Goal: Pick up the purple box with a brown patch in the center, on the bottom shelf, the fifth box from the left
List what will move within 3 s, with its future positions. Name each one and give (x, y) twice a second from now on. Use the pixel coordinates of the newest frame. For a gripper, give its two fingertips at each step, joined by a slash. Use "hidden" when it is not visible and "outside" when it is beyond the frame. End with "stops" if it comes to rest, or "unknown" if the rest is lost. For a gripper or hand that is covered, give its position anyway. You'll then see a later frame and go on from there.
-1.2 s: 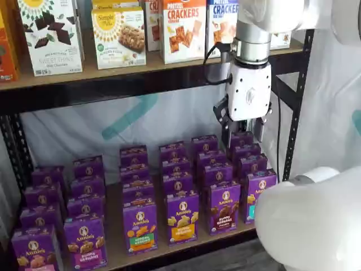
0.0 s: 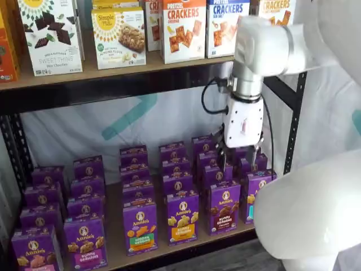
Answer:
robot gripper: (223, 172)/(253, 168) (217, 191)/(245, 187) (217, 204)/(243, 200) (216, 211)/(242, 206) (210, 212)/(236, 208) (208, 210)/(233, 205) (211, 204)/(236, 200)

